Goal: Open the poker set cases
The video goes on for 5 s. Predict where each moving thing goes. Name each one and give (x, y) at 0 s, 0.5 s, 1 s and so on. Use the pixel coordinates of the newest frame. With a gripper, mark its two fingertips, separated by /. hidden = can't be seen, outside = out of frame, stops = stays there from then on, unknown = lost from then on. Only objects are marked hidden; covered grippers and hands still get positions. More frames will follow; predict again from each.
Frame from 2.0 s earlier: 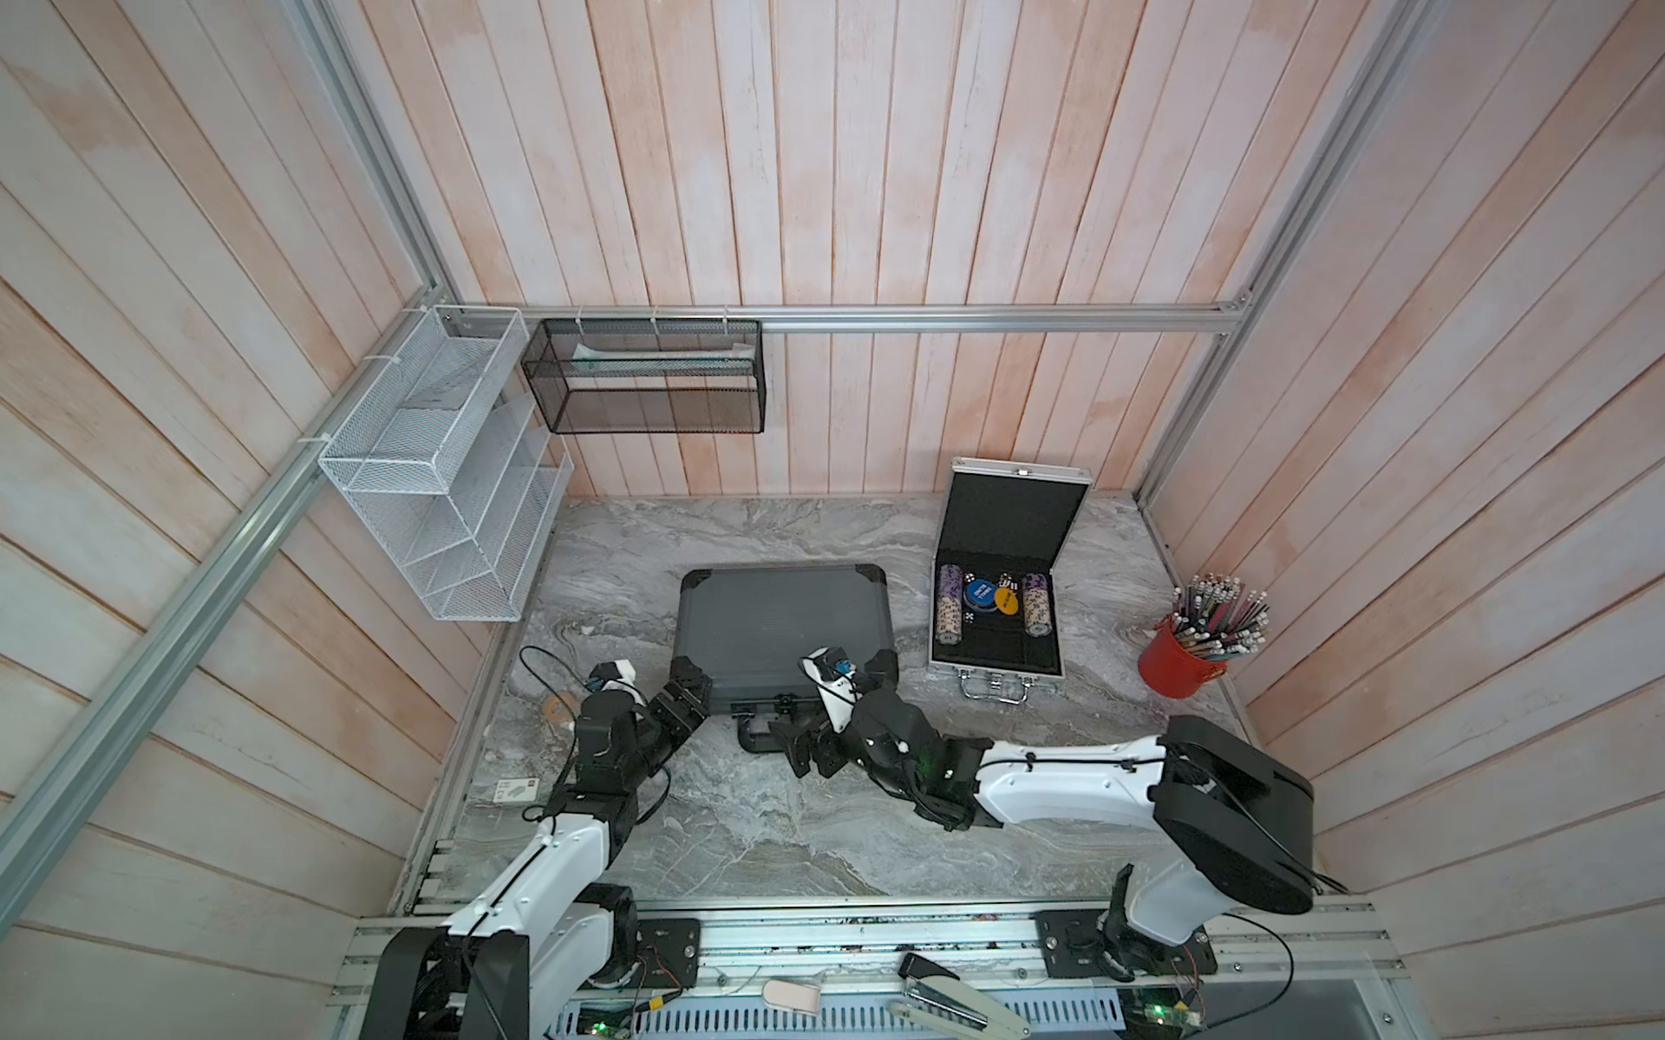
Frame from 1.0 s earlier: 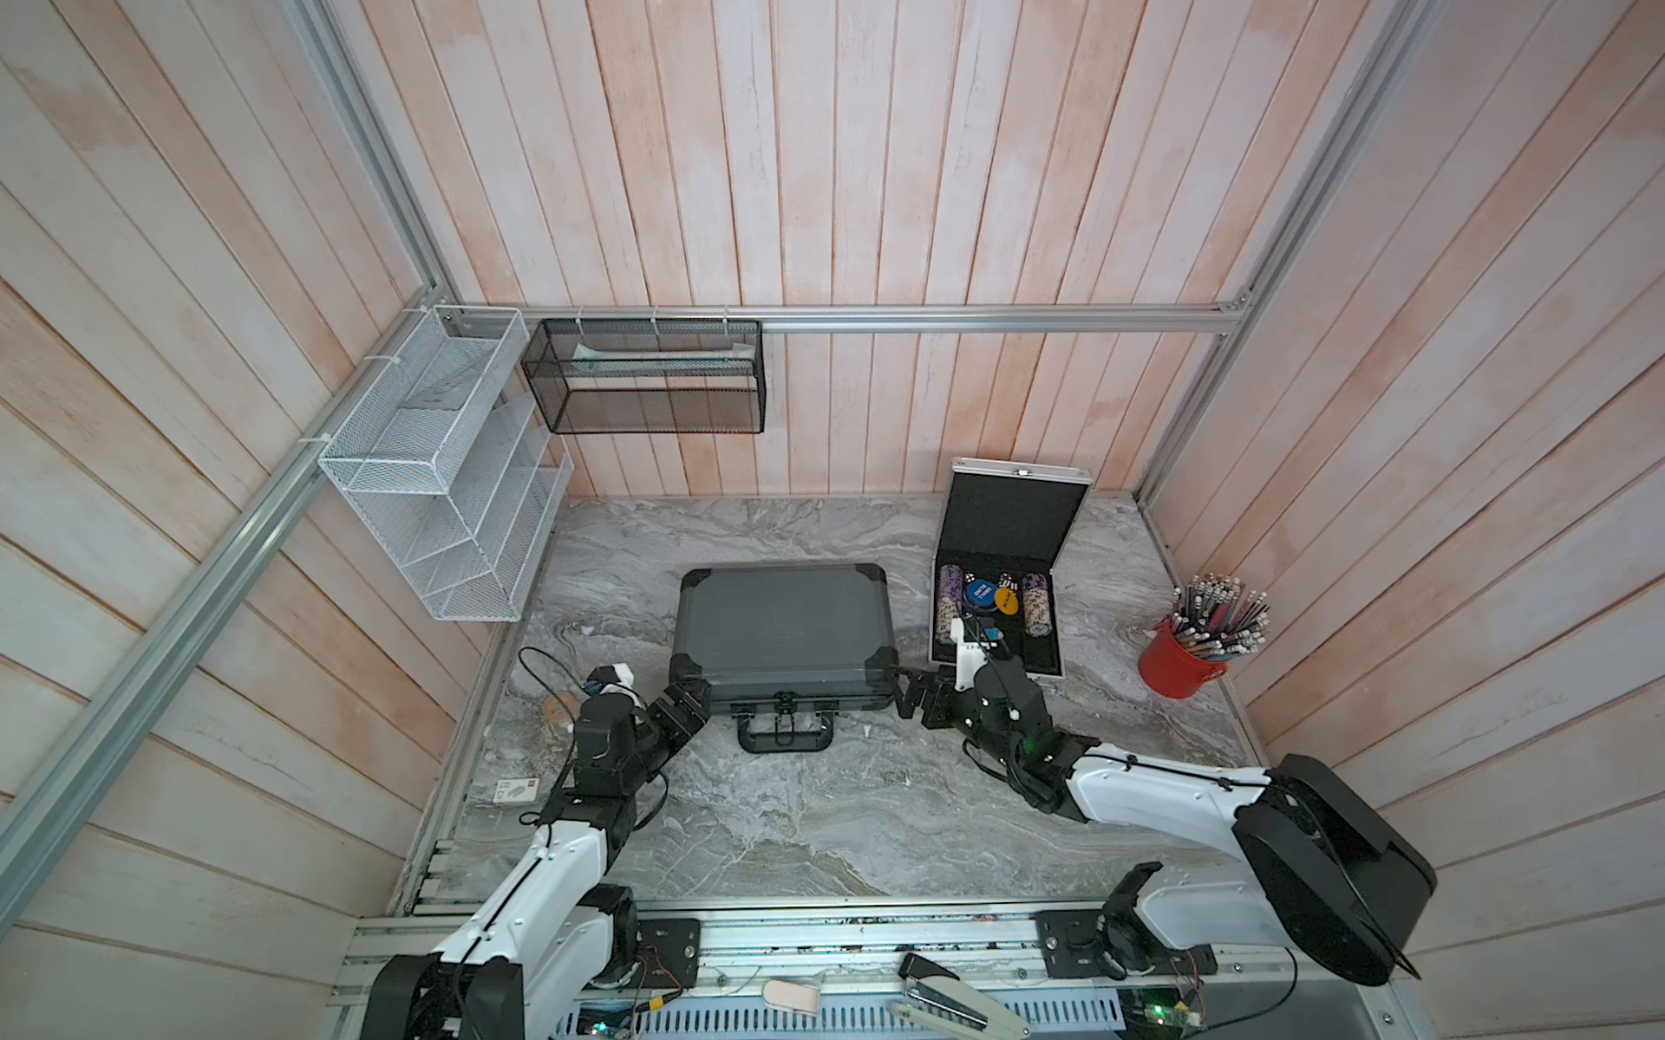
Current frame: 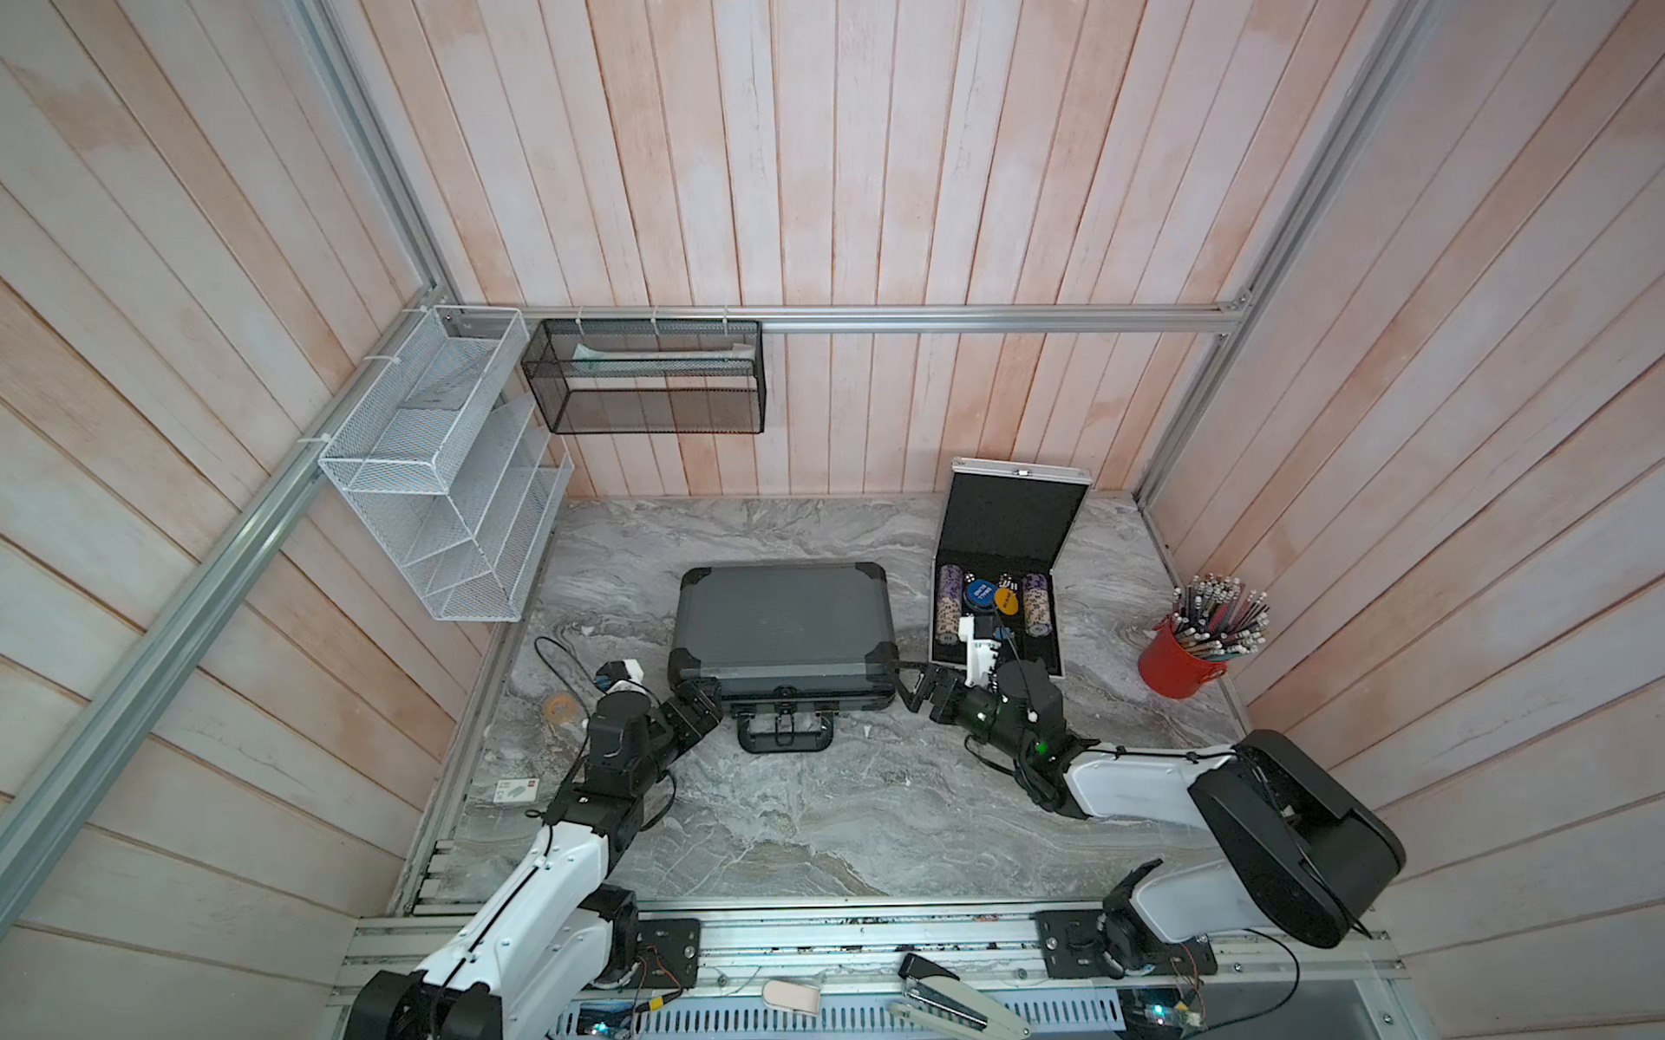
large dark grey poker case: (783, 647) (783, 647) (783, 647) (782, 644) (781, 642) (781, 634) (781, 621) (783, 604) (786, 588) stops
robot's right gripper: (888, 665)/(922, 672) (883, 671)/(913, 679) (870, 668)/(895, 677) (862, 656)/(884, 667) (851, 630)/(879, 634) (850, 600)/(880, 600) (854, 561)/(884, 559) (858, 523)/(888, 523) (864, 502)/(893, 504) (872, 544)/(904, 547) (865, 619)/(896, 620)

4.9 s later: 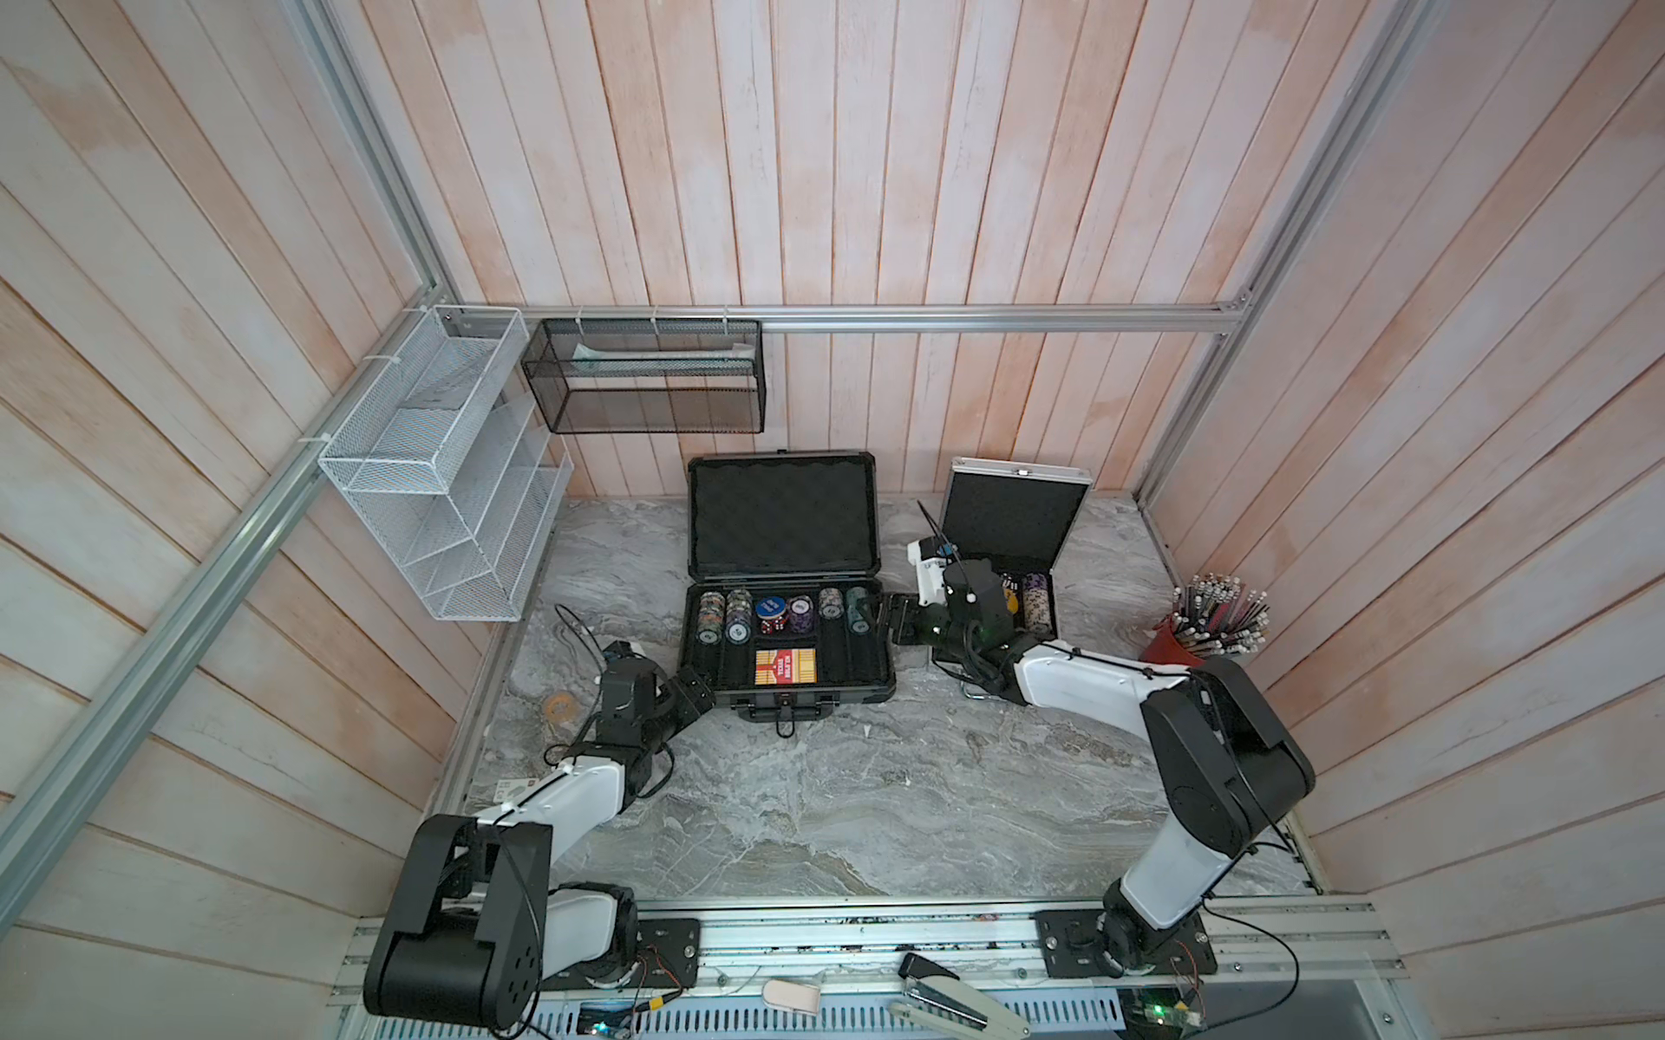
robot's left gripper: (666, 707)/(708, 677) (670, 706)/(707, 676) (676, 693)/(710, 662) (676, 692)/(709, 662) (675, 708)/(708, 678) (664, 712)/(701, 679) (643, 707)/(689, 669) (622, 663)/(681, 634) (610, 652)/(674, 631) (593, 651)/(659, 633) (589, 644)/(653, 629)
robot's right gripper: (859, 603)/(894, 604) (881, 649)/(893, 649) (884, 631)/(888, 631) (880, 629)/(884, 629) (878, 637)/(882, 637) (879, 646)/(886, 647) (870, 621)/(930, 618) (1033, 628)/(1104, 637) (1078, 647)/(1146, 659) (1060, 626)/(1124, 632) (1059, 627)/(1123, 633)

